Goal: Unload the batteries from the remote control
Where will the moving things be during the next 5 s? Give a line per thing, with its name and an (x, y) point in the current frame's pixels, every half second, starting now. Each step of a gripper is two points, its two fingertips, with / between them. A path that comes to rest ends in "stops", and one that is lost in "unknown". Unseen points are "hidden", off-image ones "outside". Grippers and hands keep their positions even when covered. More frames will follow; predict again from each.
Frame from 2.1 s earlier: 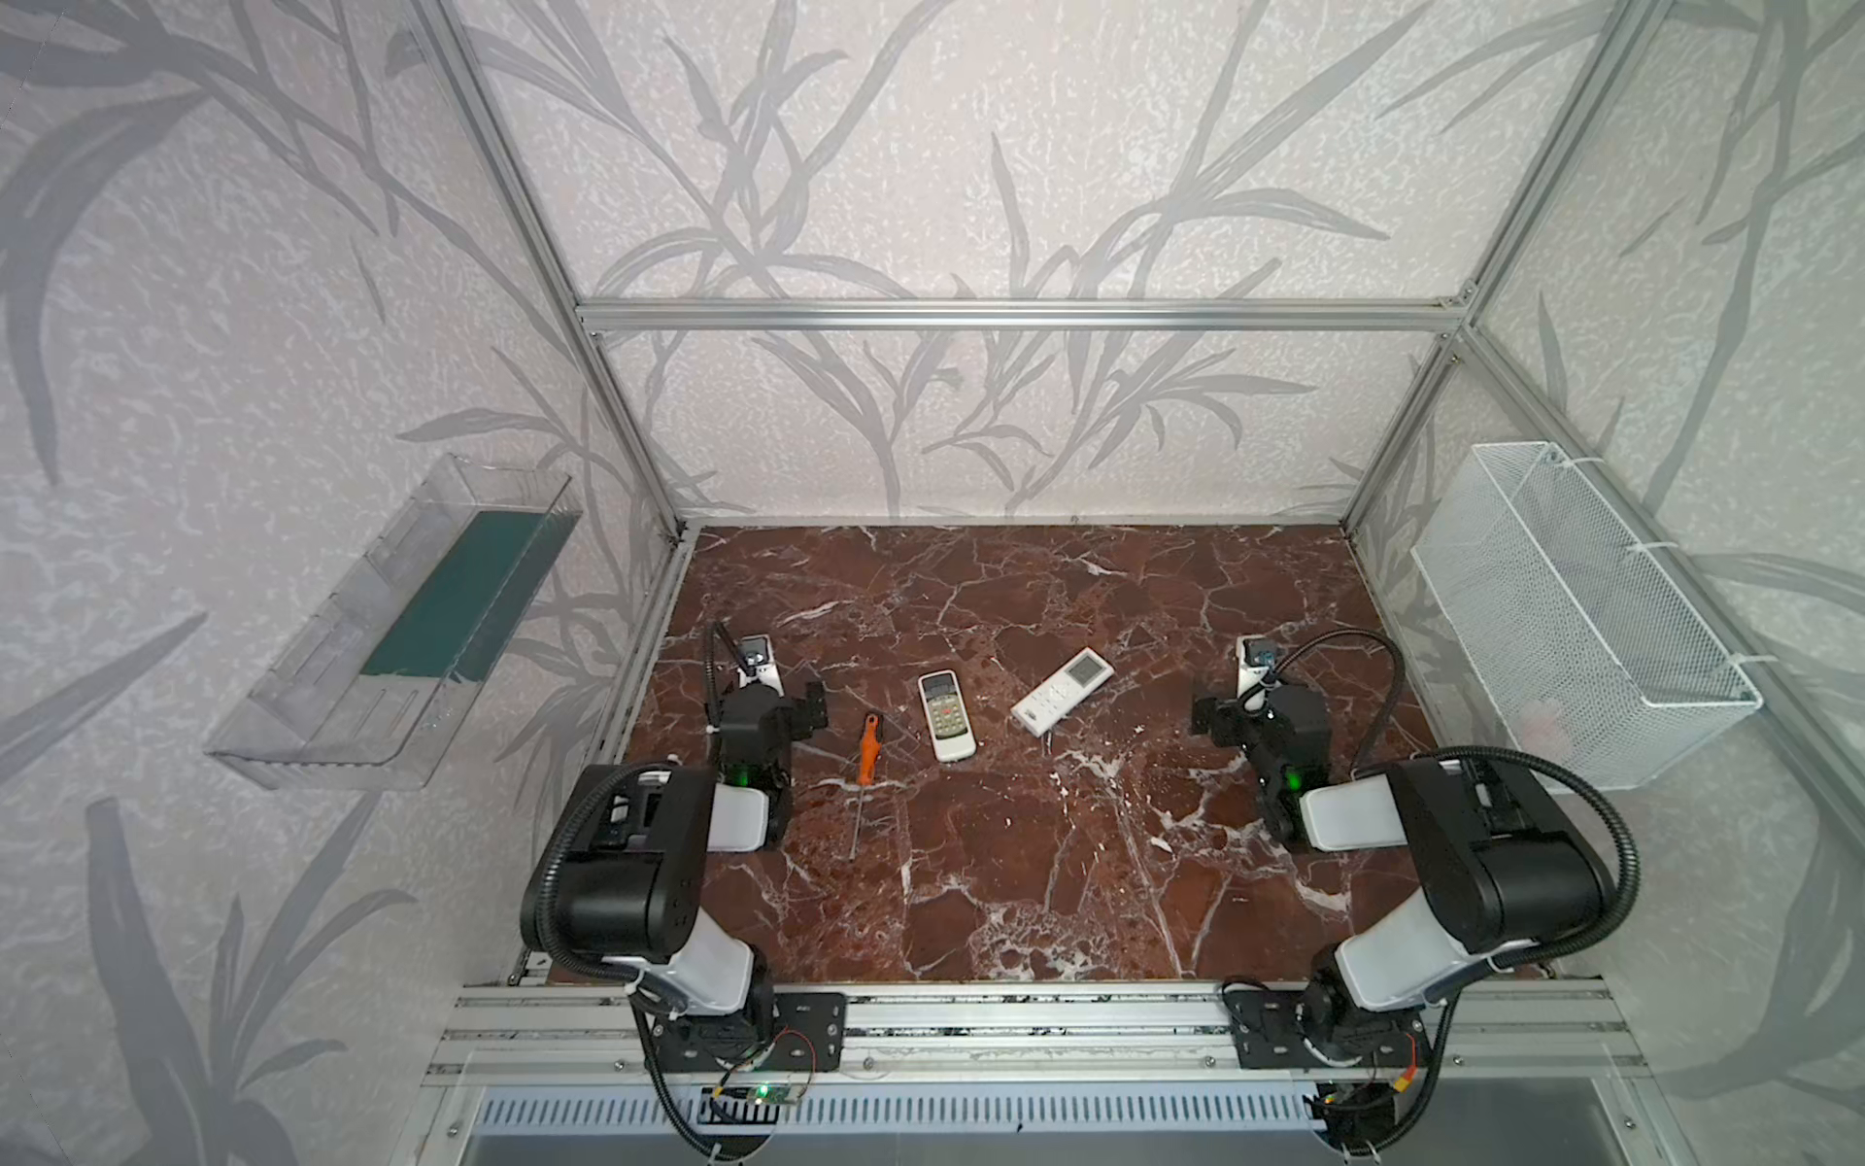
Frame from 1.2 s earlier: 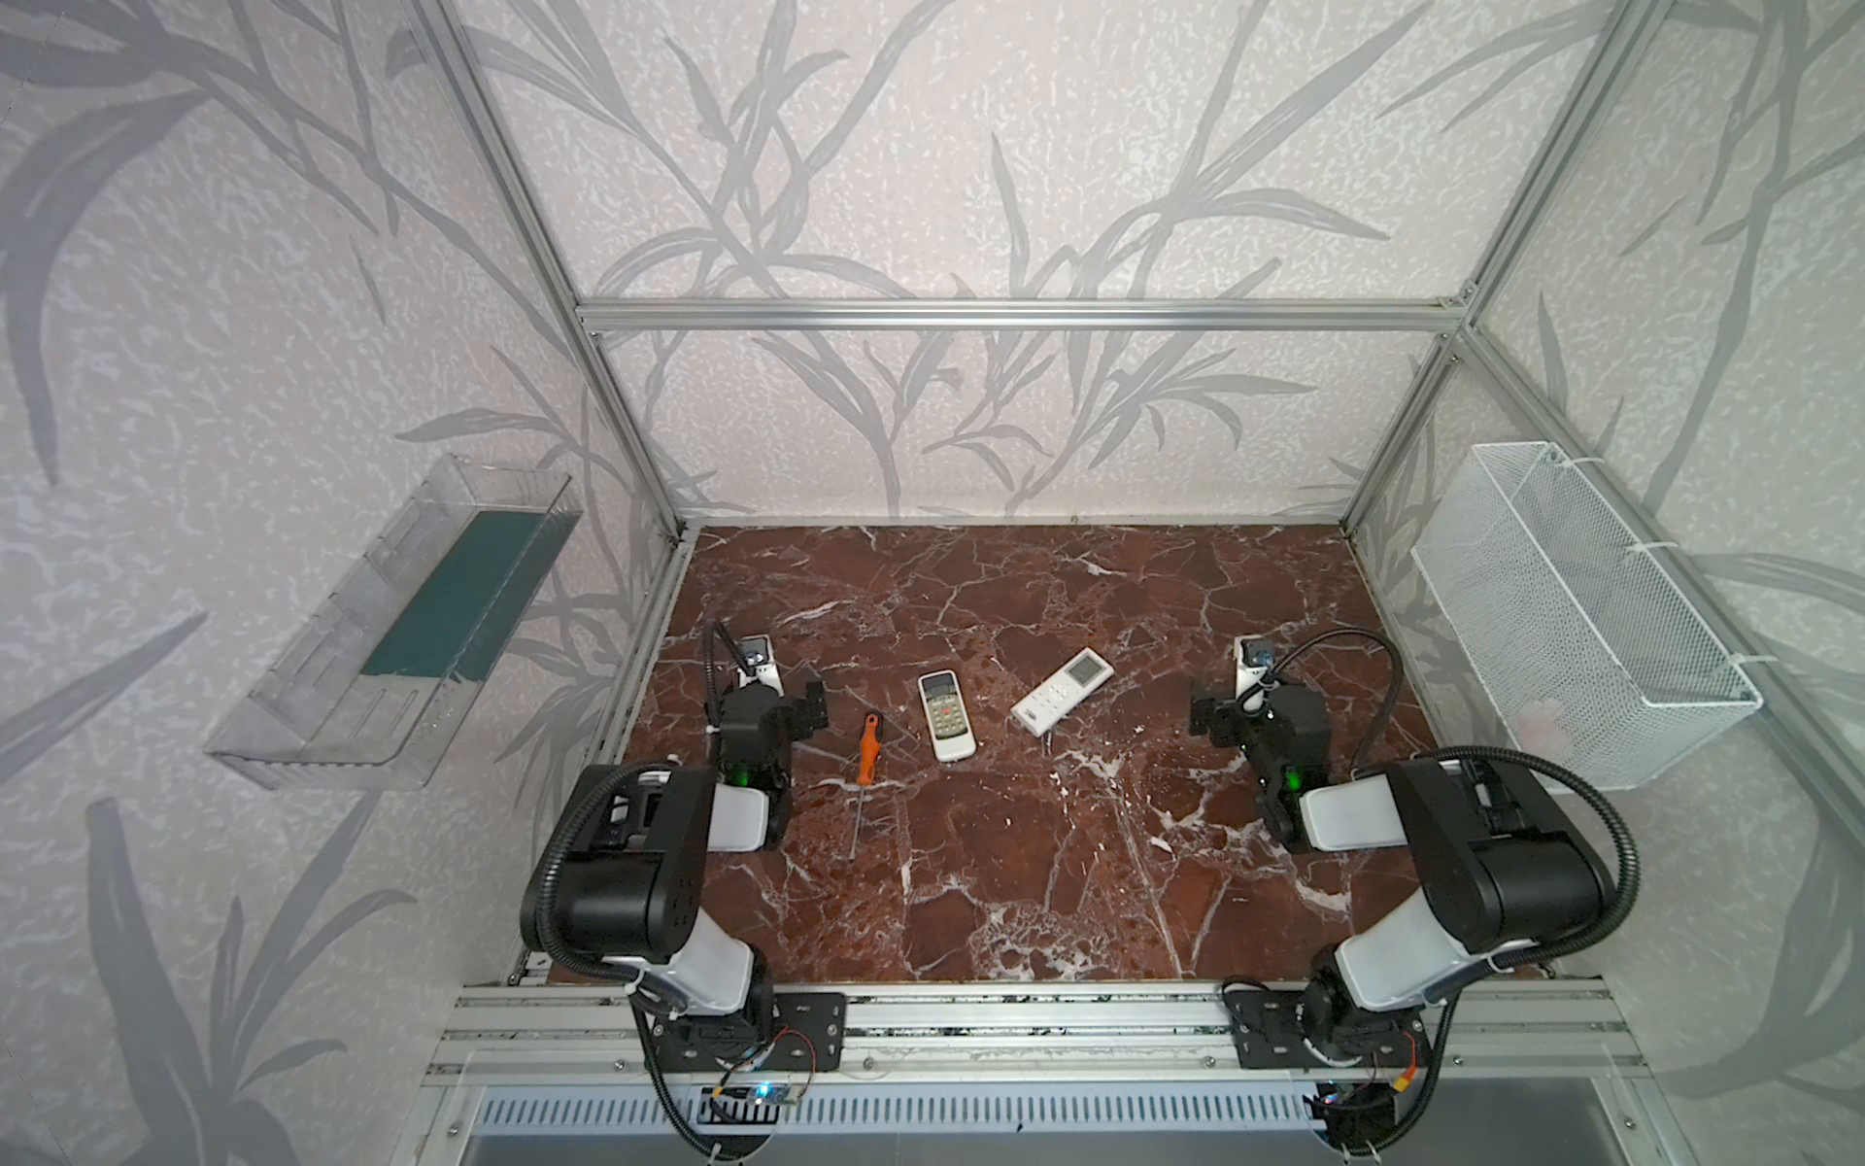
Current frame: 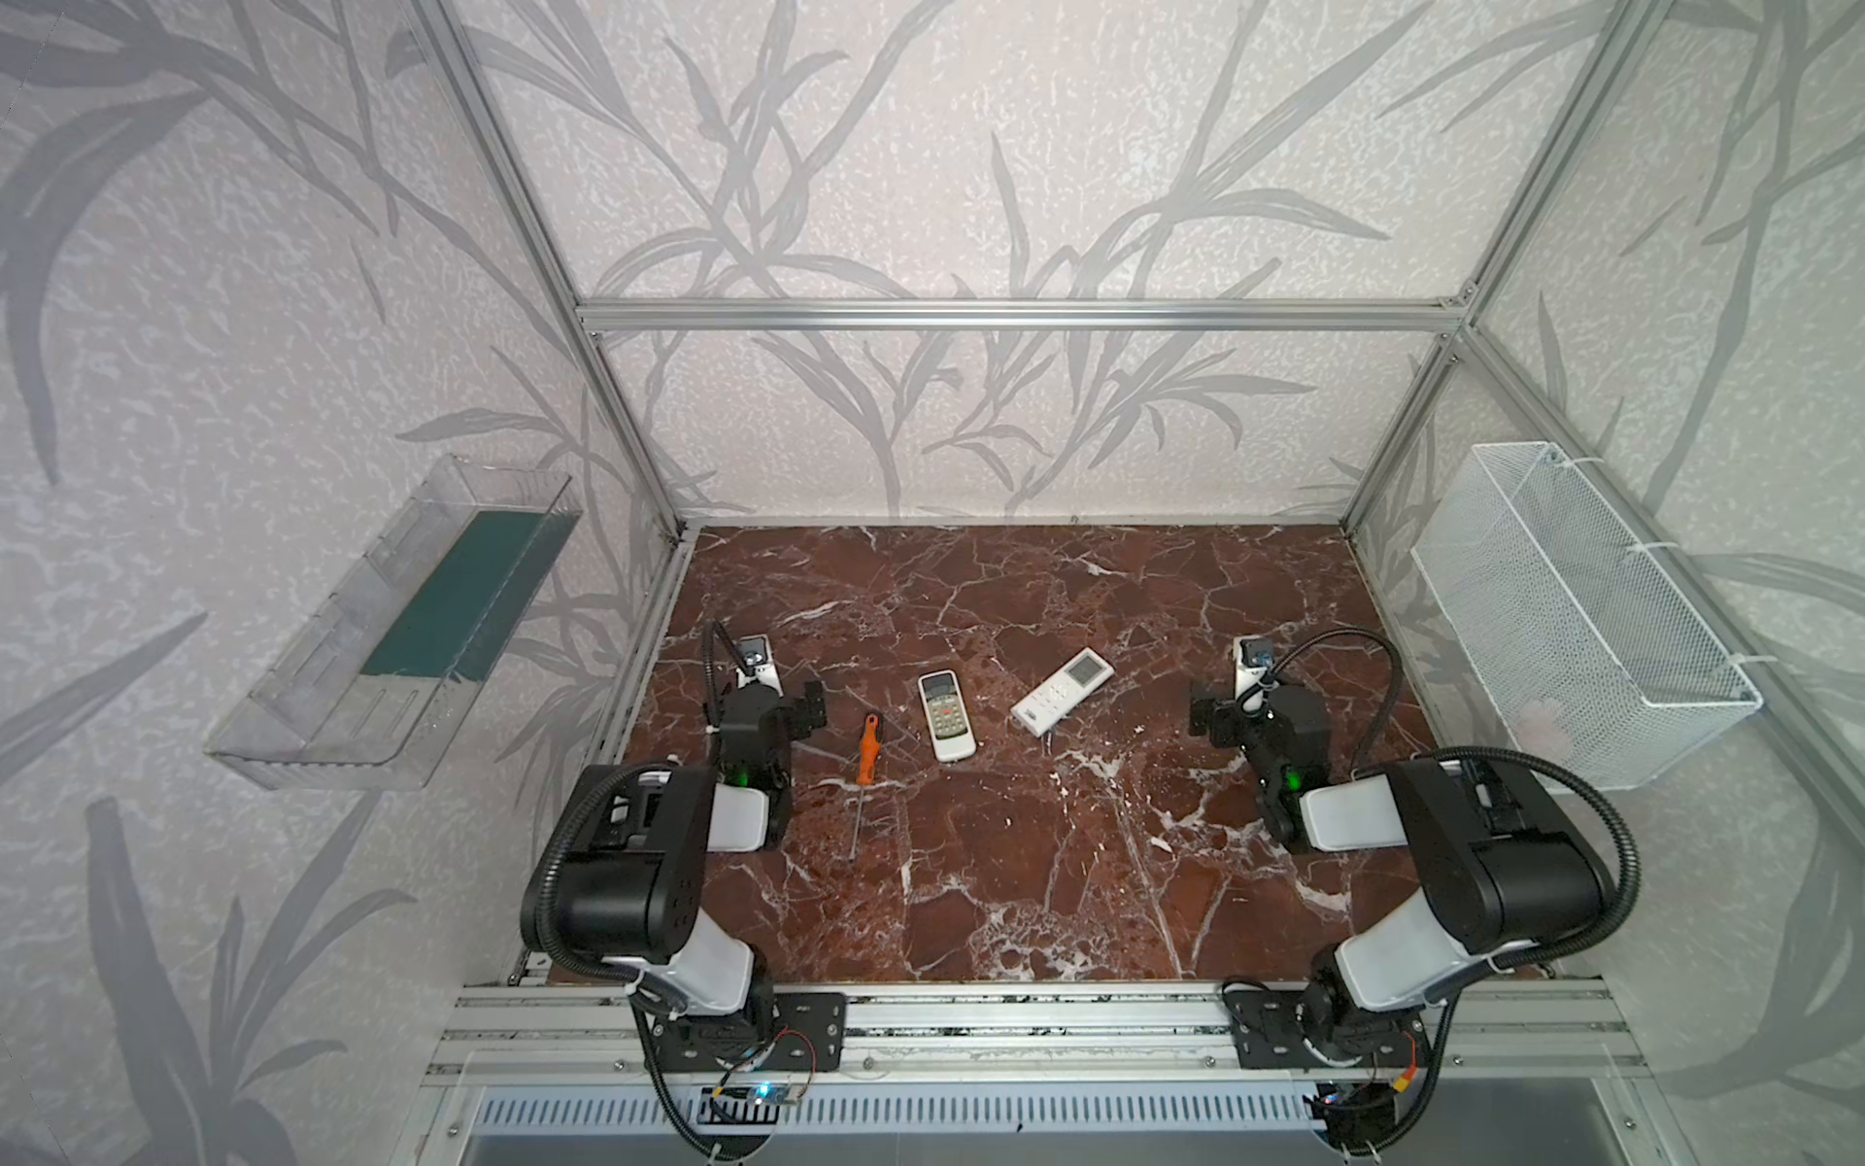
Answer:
white remote control with grey keypad: (947, 714) (947, 714) (947, 714) (947, 714) (950, 712) (957, 700) (975, 661) (979, 647) (976, 647) (976, 644) (959, 656)
robot's left gripper: (730, 680)/(801, 670) (716, 619)/(777, 602) (857, 656)/(912, 639) (915, 693)/(969, 679) (932, 694)/(960, 686) (945, 668)/(974, 658) (962, 624)/(989, 614) (968, 621)/(994, 611) (964, 620)/(990, 611) (932, 637)/(984, 603) (927, 631)/(948, 596)
robot's right gripper: (1196, 681)/(1264, 674) (1208, 619)/(1276, 613) (1052, 713)/(1102, 694) (1025, 738)/(1071, 723) (1018, 743)/(1064, 731) (1007, 732)/(1050, 725) (982, 706)/(1019, 708) (958, 683)/(990, 683) (972, 684)/(984, 682) (982, 672)/(993, 665) (974, 669)/(981, 658)

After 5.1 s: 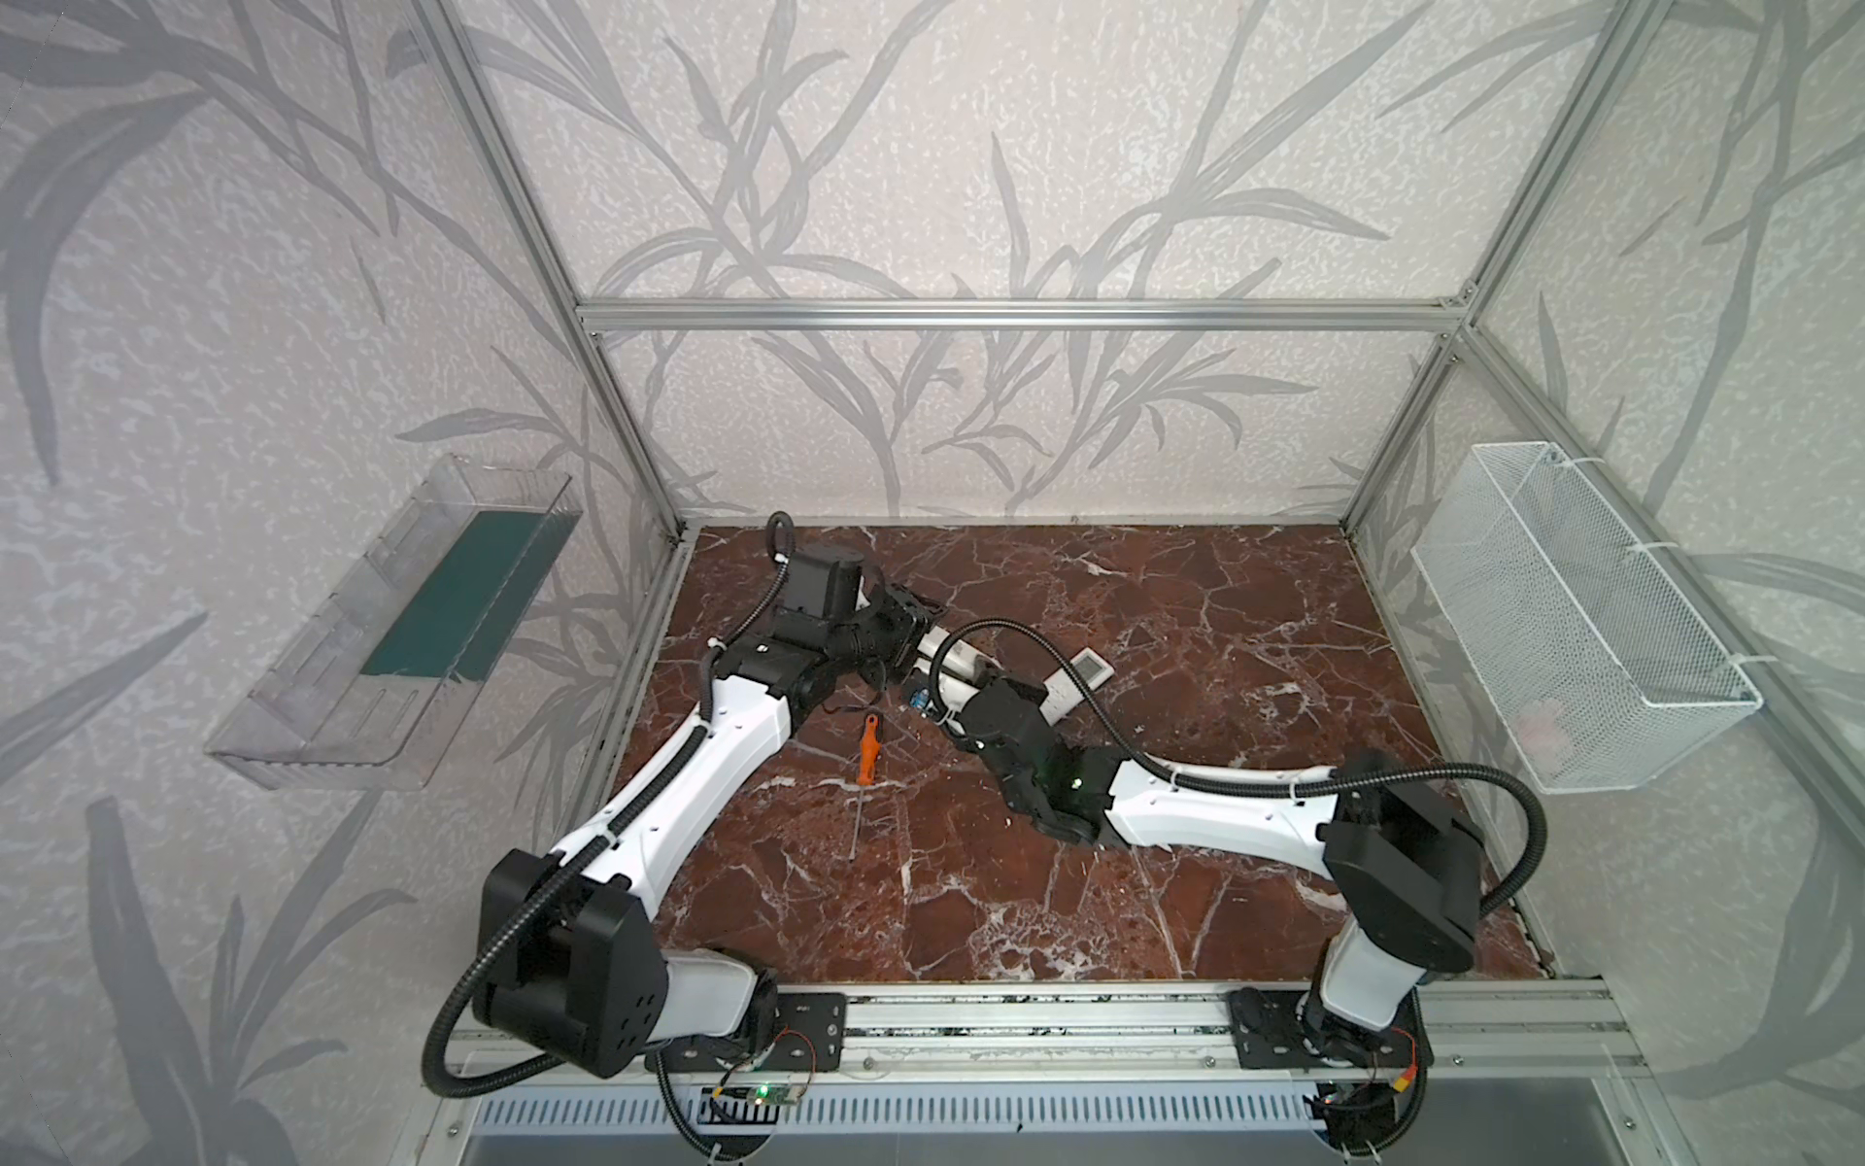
white remote control with grey keypad: (956, 659) (955, 646) (941, 619) (931, 583) (944, 566) (944, 570) (944, 574) (946, 579) (947, 609) (945, 655) (936, 713)
small white battery cover: hidden hidden (976, 640) (971, 603) (988, 587) (988, 594) (988, 600) (996, 640) (991, 729) (973, 816) (973, 816)
robot's left gripper: (933, 639)/(949, 608) (945, 633)/(949, 625) (919, 602)/(922, 596) (914, 570)/(917, 567) (928, 562)/(931, 560) (932, 568)/(935, 566) (931, 568)/(934, 566) (931, 568)/(934, 566) (932, 595)/(935, 593) (932, 639)/(936, 635) (929, 675)/(935, 673)
robot's right gripper: (973, 669)/(980, 659) (971, 666)/(983, 644) (985, 676)/(1031, 629) (1039, 607)/(1079, 604) (981, 594)/(1000, 608) (978, 589)/(988, 597) (978, 588)/(987, 596) (981, 590)/(992, 602) (988, 618)/(997, 629) (992, 661)/(1007, 669) (1026, 711)/(1049, 705)

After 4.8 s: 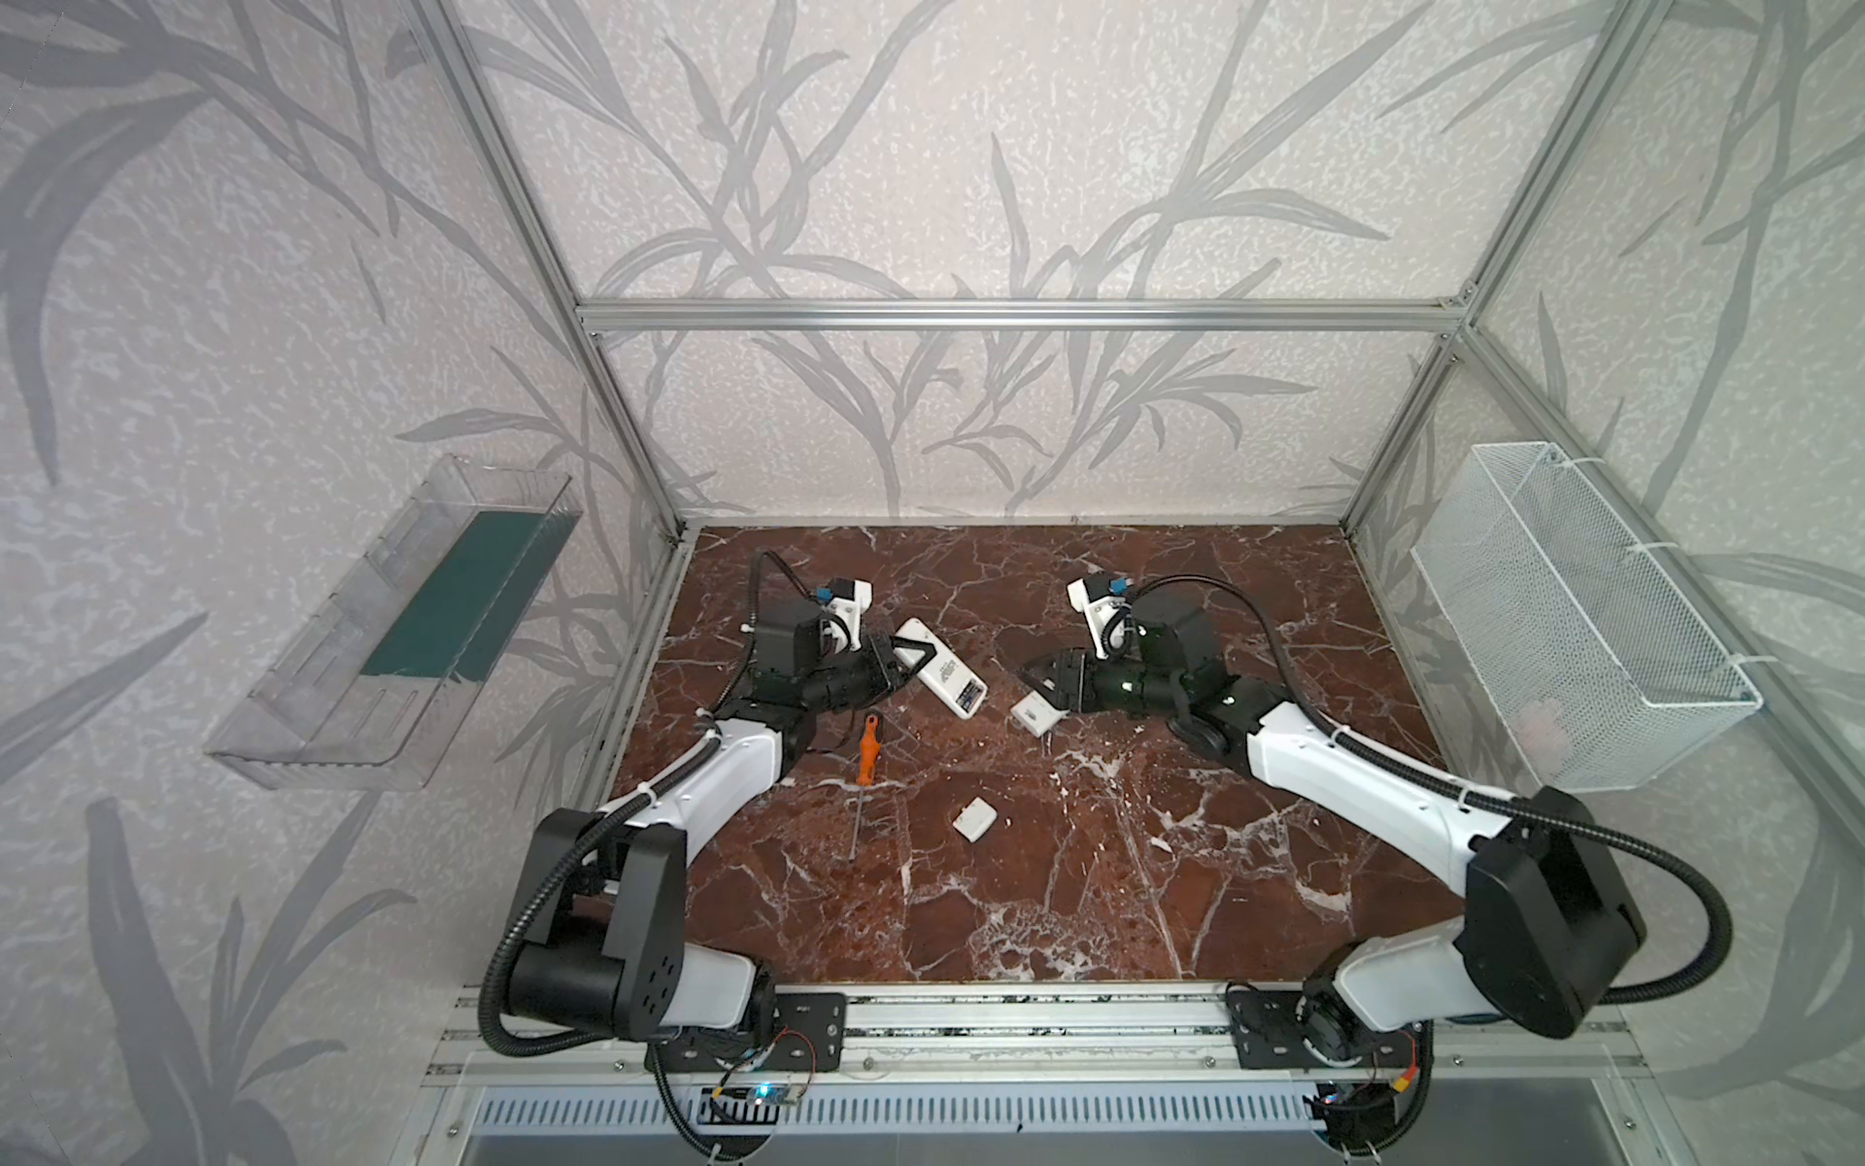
white remote control with grey keypad: (941, 668) (929, 782) (950, 823) (982, 764) (1011, 778) (1064, 790) stops
orange-handled screwdriver: (866, 770) (866, 770) (866, 770) (866, 770) (866, 770) (866, 770) (866, 770) (867, 768) (871, 758) (876, 748) (921, 709)
robot's left gripper: (930, 654)/(935, 652) (924, 759)/(930, 757) (941, 819)/(948, 816) (974, 742)/(979, 739) (1006, 759)/(1011, 756) (1044, 772)/(1062, 766) (1006, 741)/(1036, 739) (841, 720)/(881, 716) (853, 758)/(886, 754) (871, 730)/(885, 727) (930, 651)/(941, 650)
robot's right gripper: (1019, 671)/(1041, 670) (1015, 766)/(1039, 758) (1019, 770)/(1043, 761) (1036, 764)/(1062, 755) (1057, 778)/(1084, 770) (1111, 776)/(1139, 774) (1112, 789)/(1140, 786) (1082, 792)/(1105, 785) (1040, 792)/(1064, 784) (1036, 761)/(1059, 755) (1024, 725)/(1046, 720)

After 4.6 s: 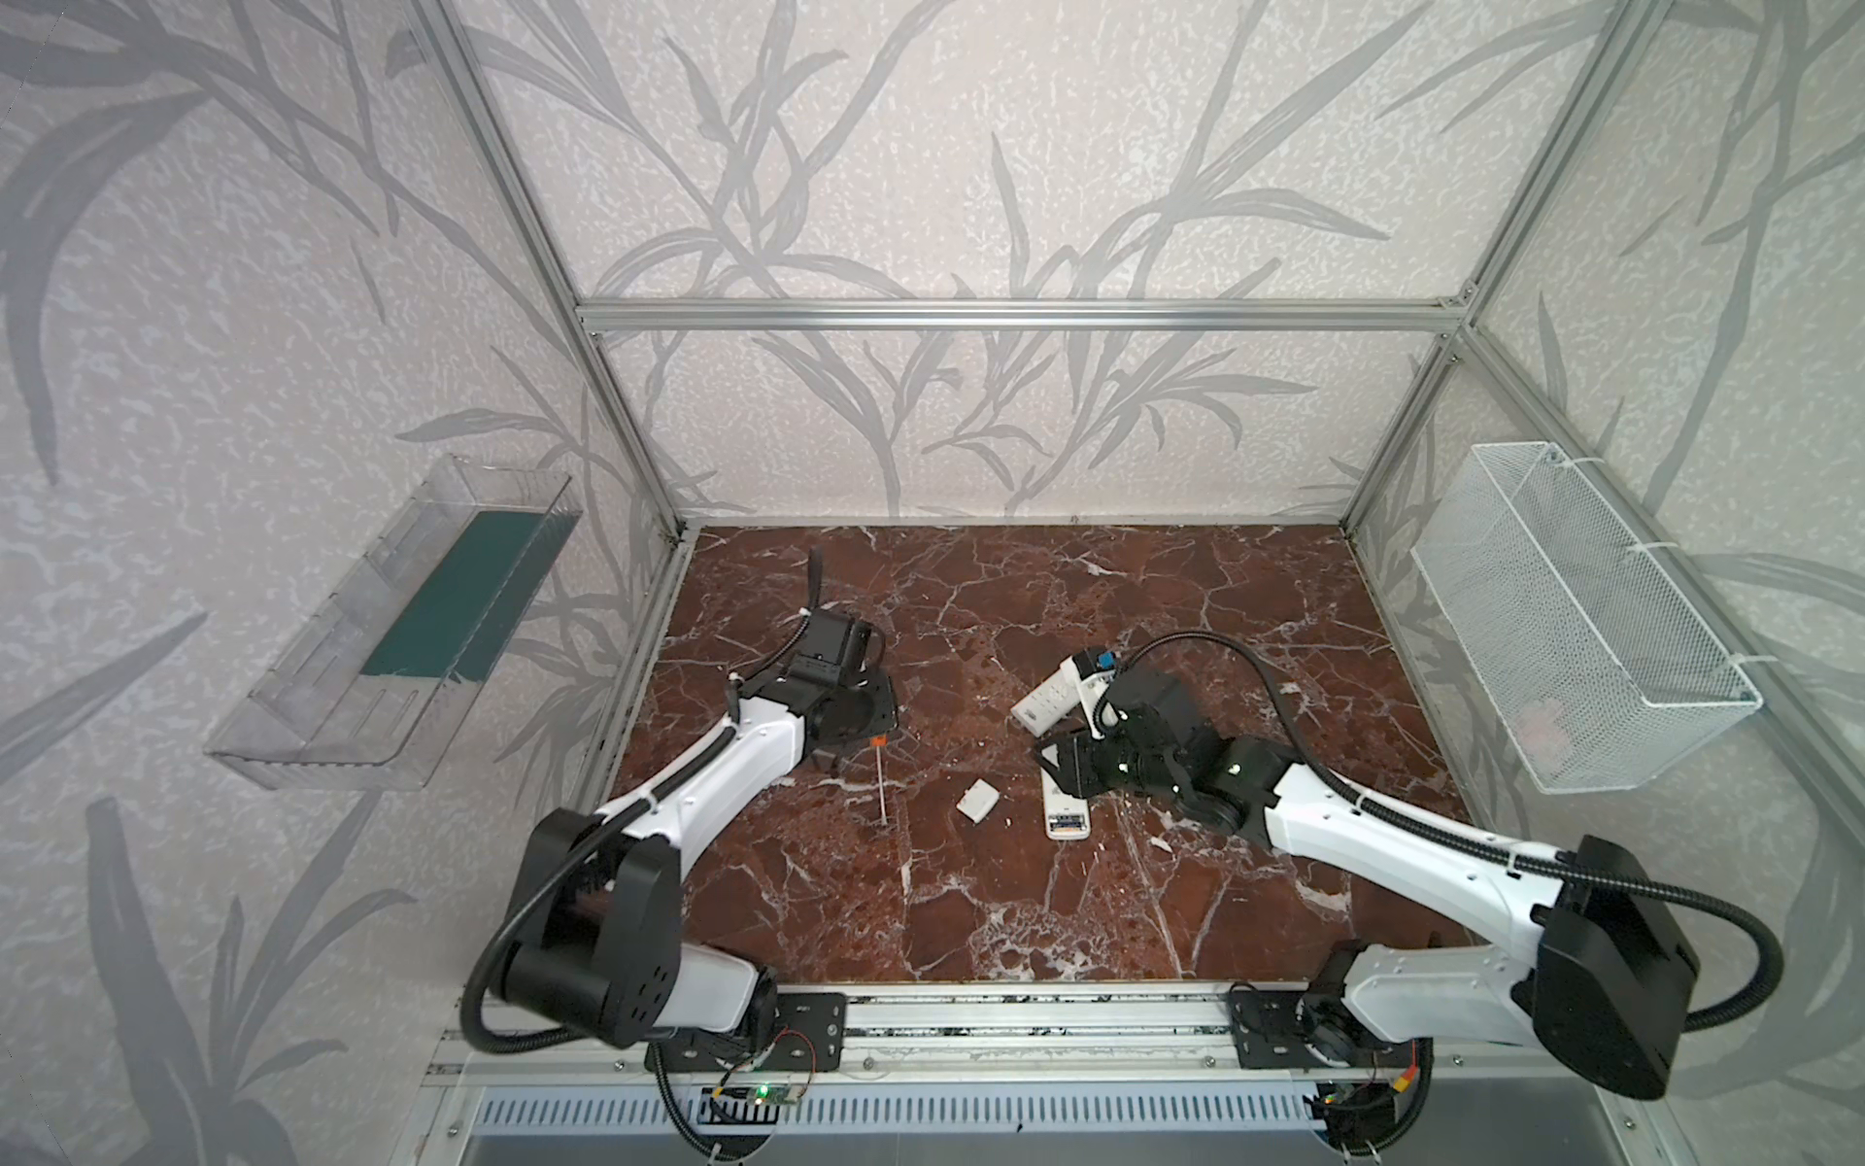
orange-handled screwdriver: (877, 746) (932, 699) (977, 662) (981, 663) (992, 666) (1010, 658) (1033, 630) (1037, 619) (1027, 630) (1021, 652) (1016, 663)
robot's left gripper: (878, 710)/(892, 706) (943, 646)/(953, 645) (979, 633)/(984, 636) (982, 635)/(987, 638) (997, 643)/(1002, 646) (981, 643)/(999, 652) (1005, 697)/(1021, 720) (1021, 702)/(1027, 711) (1015, 715)/(1015, 715) (993, 716)/(993, 716) (982, 705)/(982, 705)
robot's right gripper: (1033, 752)/(1056, 746) (1022, 721)/(1044, 715) (993, 686)/(1010, 683) (983, 681)/(995, 674) (962, 686)/(968, 683) (978, 675)/(985, 673) (1014, 638)/(1021, 633) (1010, 641)/(1016, 635) (1023, 626)/(1049, 610) (1025, 605)/(1053, 605) (1020, 603)/(1030, 606)

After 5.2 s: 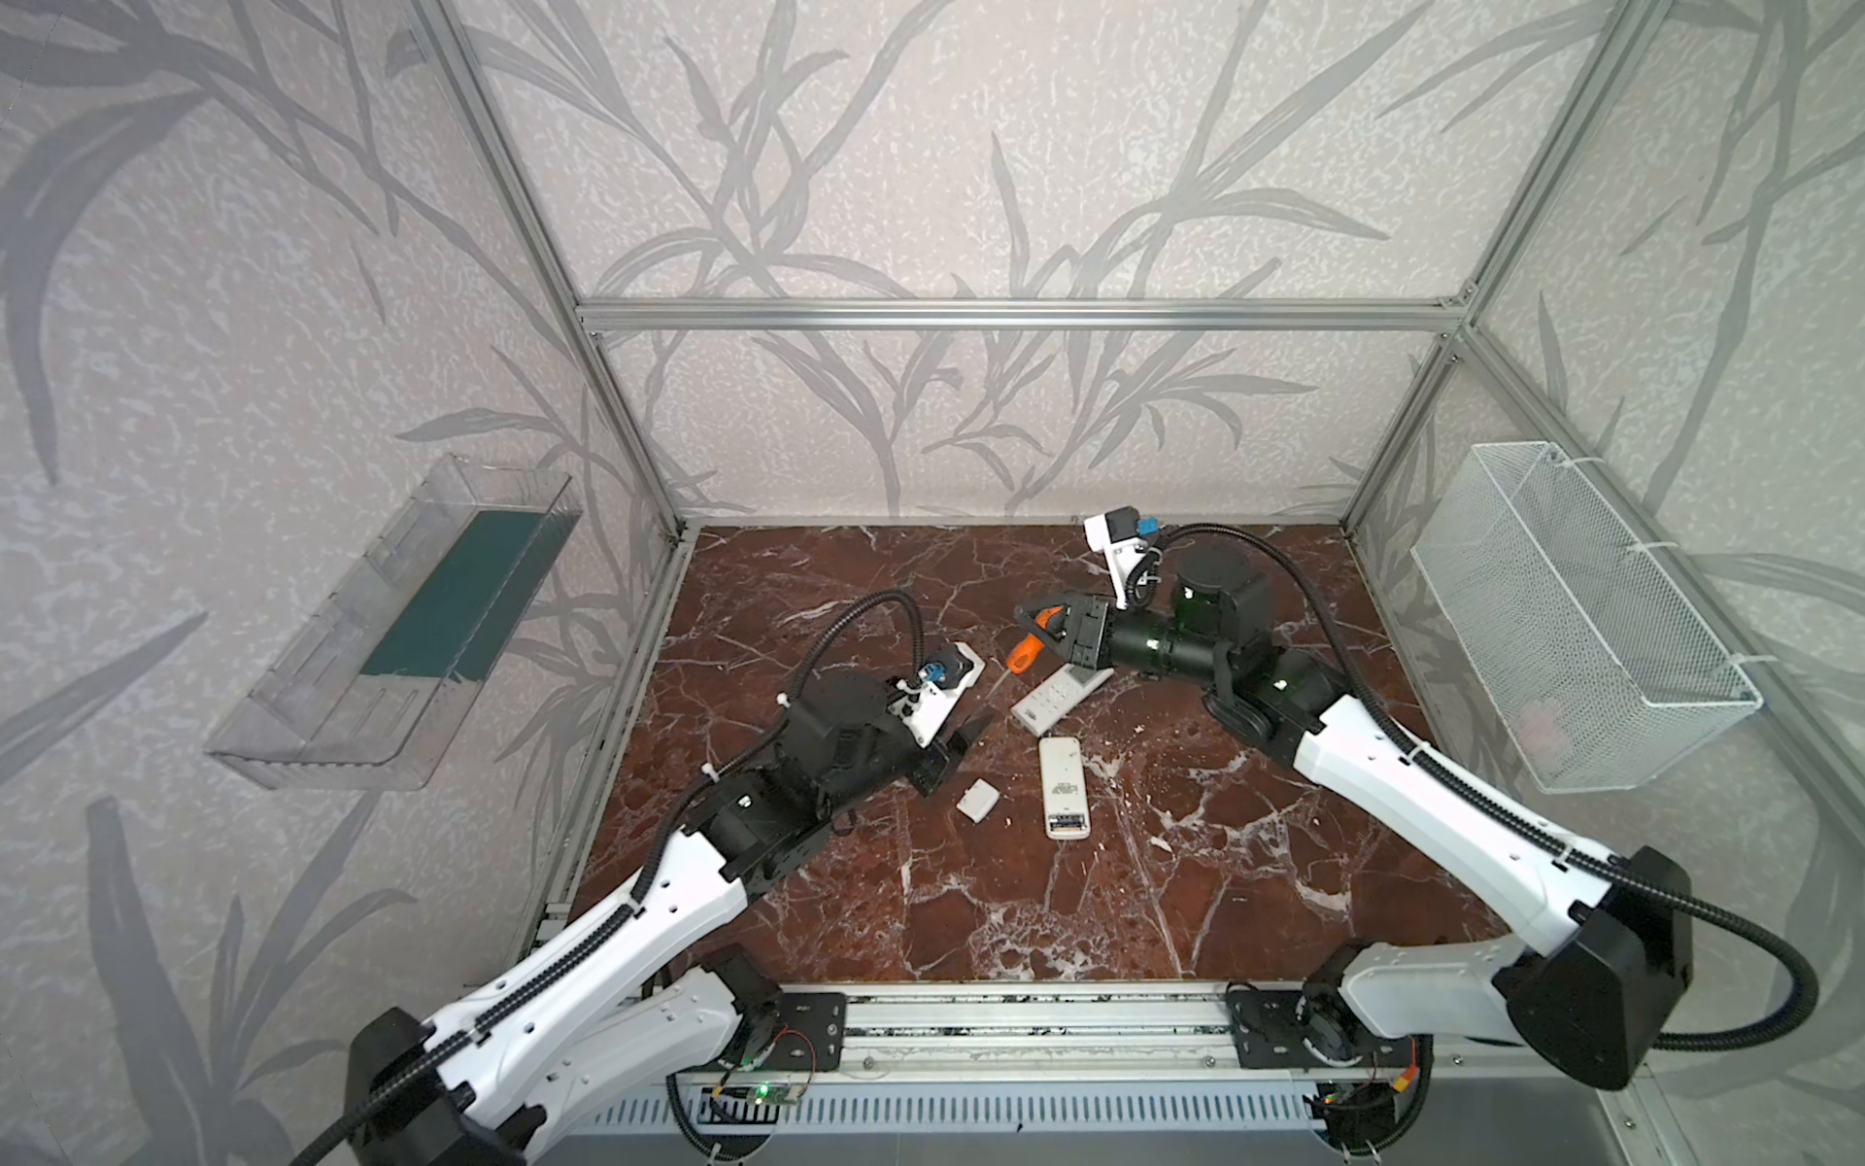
orange-handled screwdriver: (1014, 665) (1040, 685) (1040, 694) (1030, 655) (1027, 663) (1068, 696) (1119, 740) (1129, 756) (1134, 758) (1123, 759) (1109, 761)
robot's left gripper: (958, 684)/(992, 721) (973, 699)/(1008, 740) (1025, 733)/(1025, 734) (1009, 714)/(1009, 714) (1009, 721)/(1009, 721) (978, 690)/(1012, 724) (1000, 780)/(1028, 785) (1039, 825)/(1053, 824) (1057, 821)/(1071, 820) stops
robot's right gripper: (1017, 611)/(1028, 611) (1043, 633)/(1054, 623) (1035, 643)/(1044, 634) (1027, 648)/(1047, 644) (1008, 628)/(1022, 626) (1050, 645)/(1065, 639) (1100, 741)/(1121, 729) (1115, 726)/(1138, 721) (1124, 722)/(1145, 720) (1106, 727)/(1127, 722) (1096, 734)/(1117, 727)

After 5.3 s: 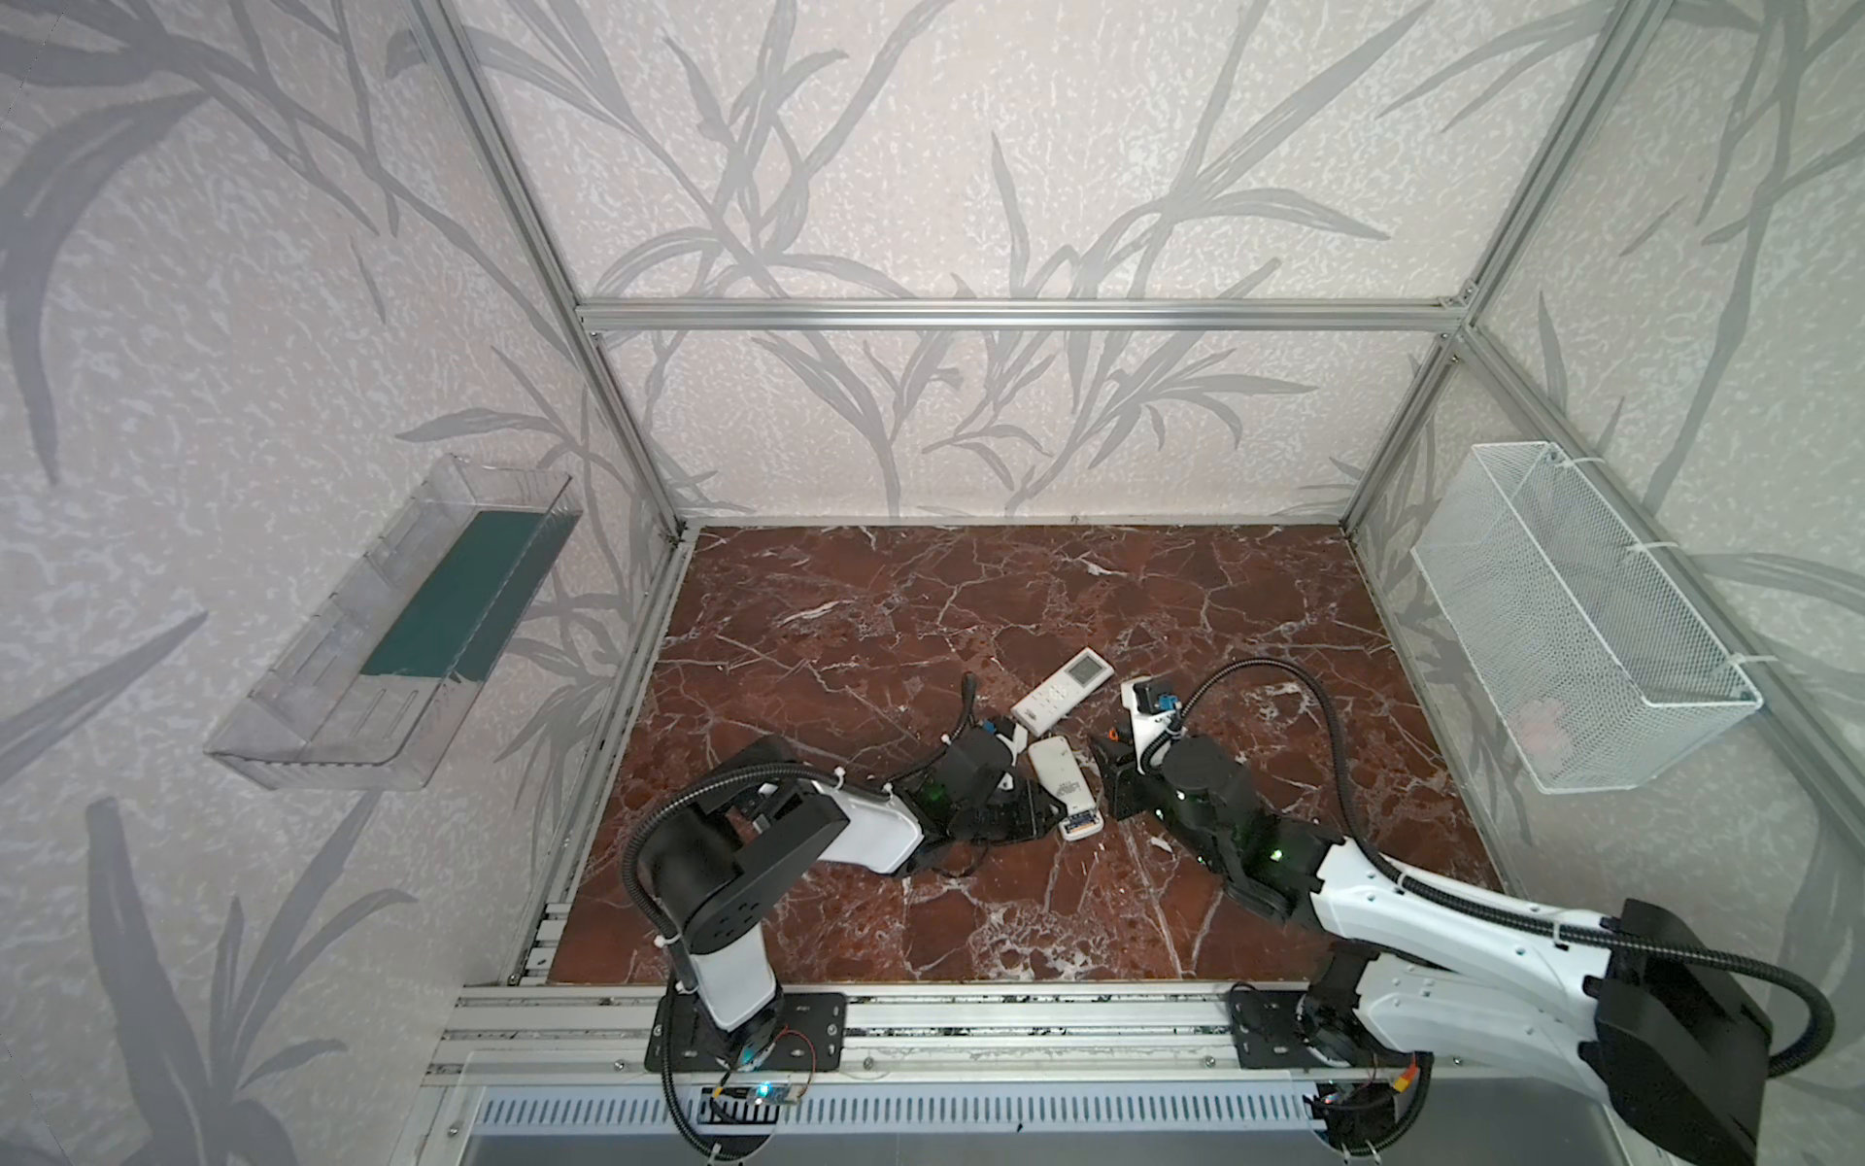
orange-handled screwdriver: (1101, 761) (1131, 761) (1151, 752) (1163, 758) (1166, 759) (1169, 761) (1171, 764) (1166, 766) (1157, 773) (1192, 759) (1157, 743)
robot's right gripper: (1092, 735)/(1112, 728) (1118, 733)/(1139, 731) (1144, 722)/(1163, 725) (1162, 723)/(1179, 729) (1167, 723)/(1183, 731) (1170, 723)/(1184, 732) (1178, 727)/(1190, 738) (1178, 722)/(1187, 734) (1191, 725)/(1202, 736) (1197, 731)/(1216, 739) (1138, 689)/(1157, 694)

